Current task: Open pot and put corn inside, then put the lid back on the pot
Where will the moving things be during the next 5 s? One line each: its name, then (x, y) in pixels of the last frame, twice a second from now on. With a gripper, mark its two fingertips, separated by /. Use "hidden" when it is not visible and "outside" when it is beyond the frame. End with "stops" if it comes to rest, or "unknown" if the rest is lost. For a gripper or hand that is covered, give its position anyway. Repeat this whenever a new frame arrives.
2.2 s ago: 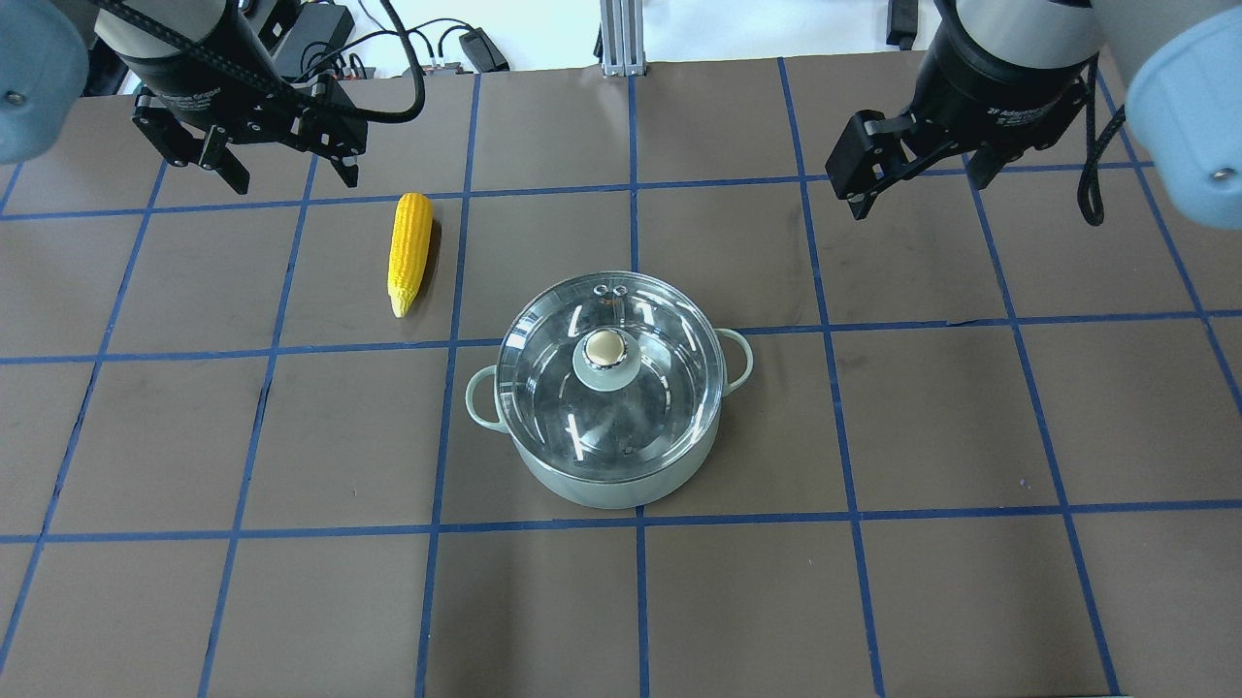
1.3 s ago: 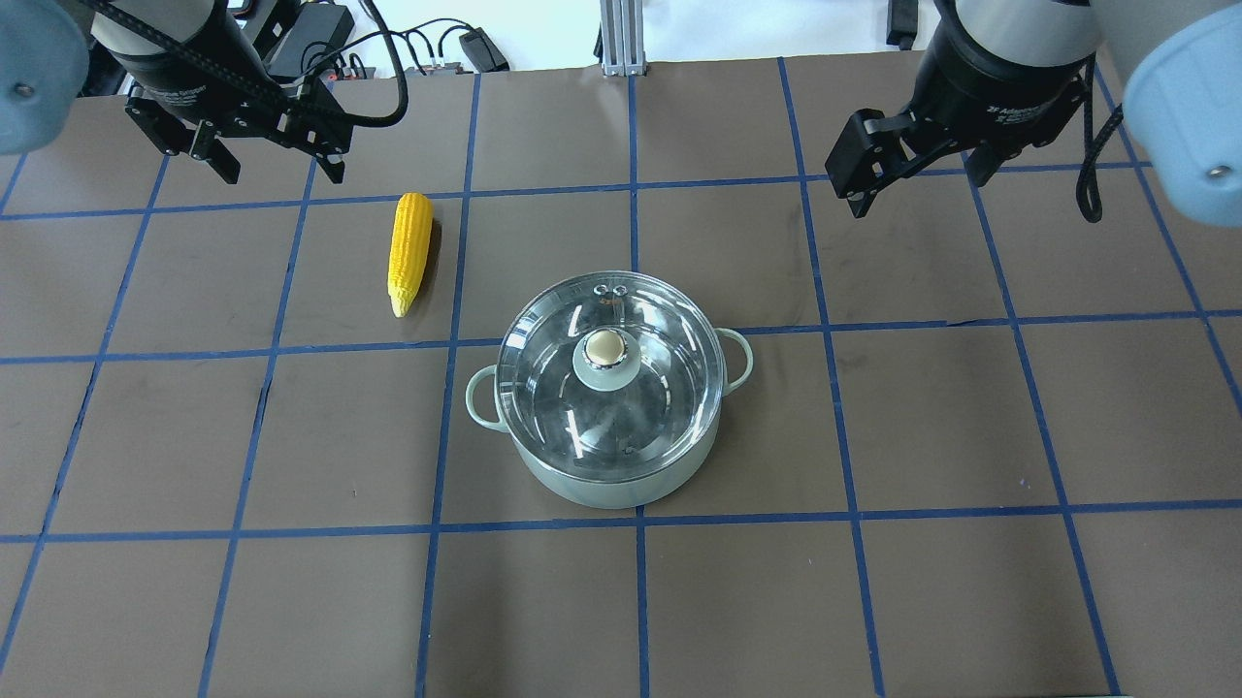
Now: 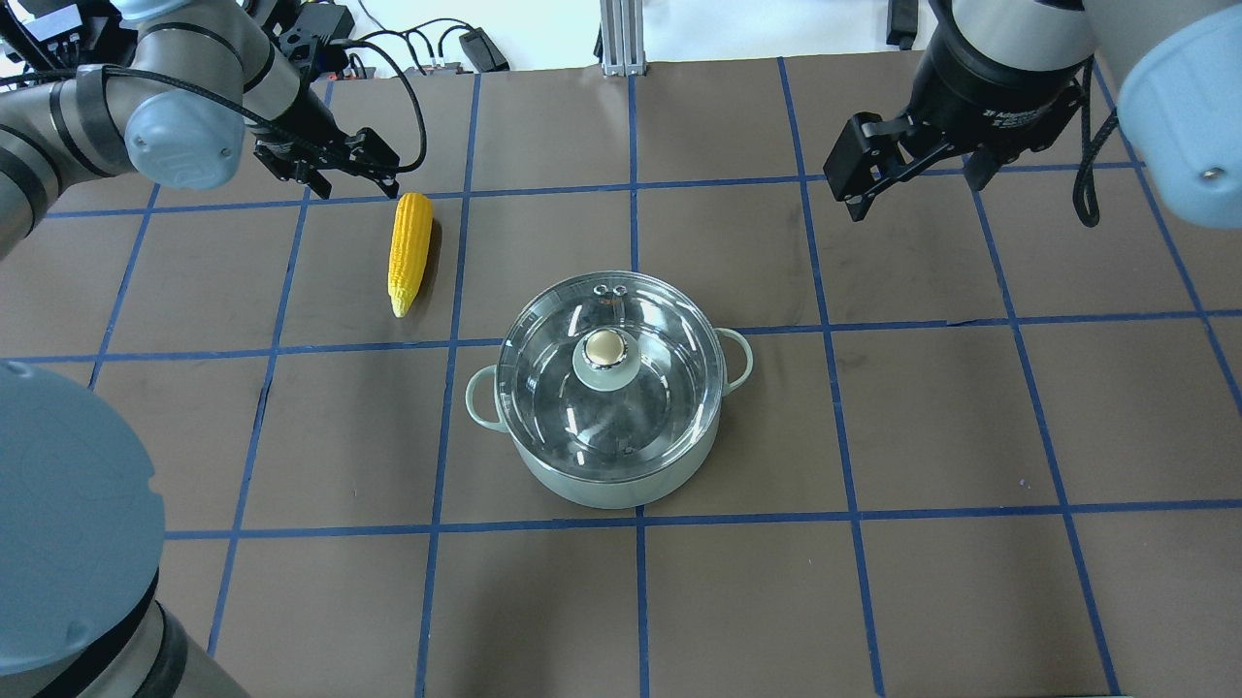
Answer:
yellow corn cob: (409, 254) (409, 254) (409, 254) (409, 254) (404, 255) (393, 256) (375, 246) (350, 236) (342, 233) (383, 235) (446, 238)
glass pot lid with knob: (609, 376) (609, 376) (609, 376) (609, 376) (609, 376) (609, 376) (609, 376) (608, 376) (603, 375) (670, 328) (769, 260)
robot's left gripper: (331, 192)/(393, 191) (354, 219)/(412, 217) (365, 236)/(421, 232) (370, 247)/(426, 239) (373, 250)/(427, 238) (388, 246)/(415, 239) (364, 230)/(392, 224) (346, 221)/(370, 217) (336, 217)/(361, 213) (348, 217)/(374, 213) (422, 219)/(449, 212)
robot's right gripper: (856, 211)/(966, 184) (806, 218)/(914, 206) (649, 257)/(747, 257) (576, 313)/(666, 320) (573, 337)/(659, 345) (575, 346)/(659, 354) (574, 348)/(658, 355) (587, 351)/(643, 356) (590, 352)/(635, 356) (584, 320)/(630, 325) (721, 235)/(771, 236)

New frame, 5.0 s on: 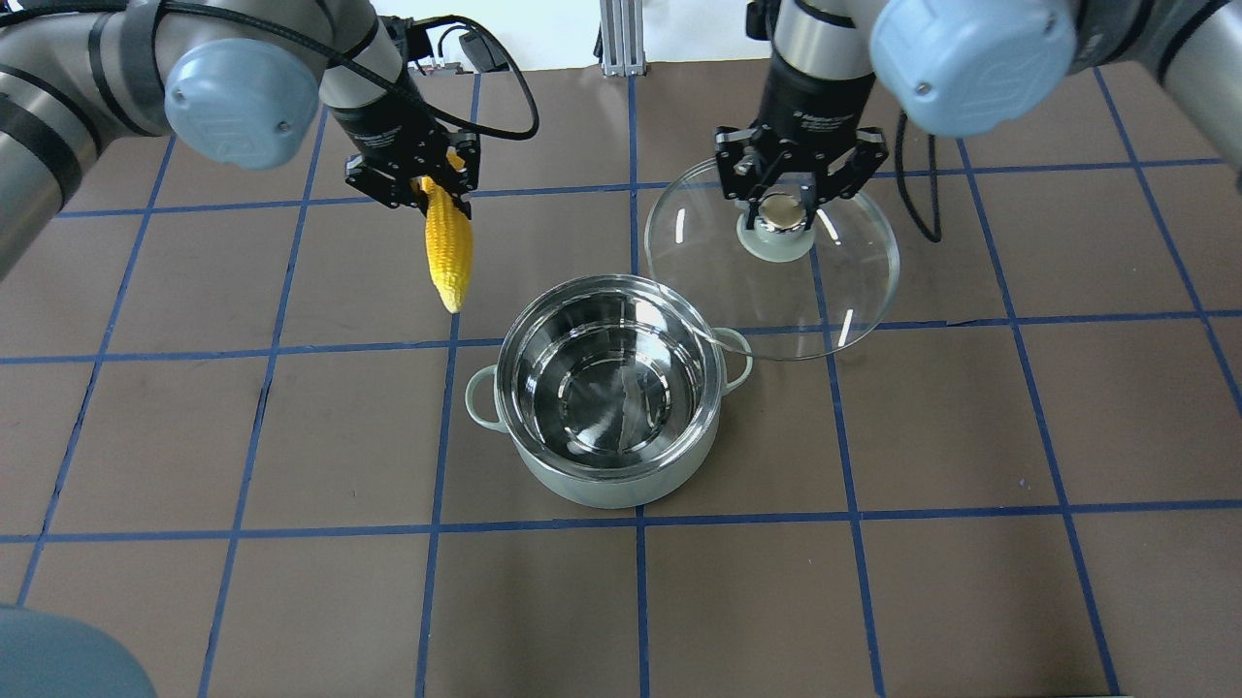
yellow corn cob: (448, 239) (550, 273) (577, 336) (599, 375) (607, 384) stops
glass pot lid with knob: (772, 258) (901, 227) (920, 233) (933, 237) (933, 237) (858, 255) (765, 280) (656, 327) (600, 360) (598, 379) (603, 380)
robot's left gripper: (426, 219)/(453, 213) (552, 259)/(581, 252) (582, 346)/(611, 342) (585, 353)/(615, 348) (555, 336)/(632, 322) (470, 259)/(552, 250) (314, 180)/(405, 178) (243, 157)/(346, 157) (244, 161)/(347, 162) (264, 199)/(365, 197) (299, 228)/(396, 221)
robot's right gripper: (727, 233)/(777, 234) (898, 197)/(947, 192) (922, 204)/(970, 199) (922, 206)/(970, 201) (920, 206)/(969, 201) (892, 206)/(942, 204) (754, 243)/(806, 244) (618, 302)/(668, 305) (571, 341)/(618, 344) (577, 356)/(623, 358) (579, 355)/(625, 356)

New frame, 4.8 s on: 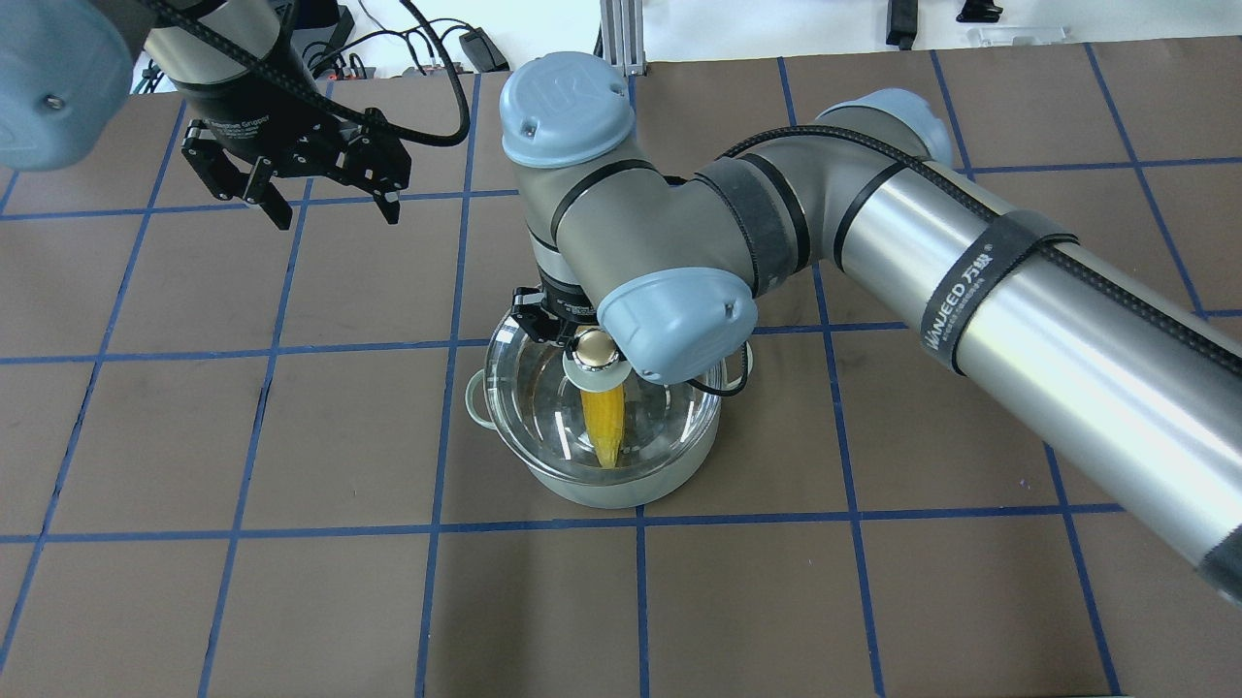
robot's right gripper: (578, 355)/(624, 356) (580, 355)/(626, 356) (587, 352)/(633, 353) (588, 354)/(633, 355) (589, 356)/(634, 357) (587, 350)/(632, 351) (575, 332)/(651, 334) (674, 240)/(766, 234) (838, 203)/(942, 178) (858, 205)/(964, 175) (860, 214)/(966, 184)

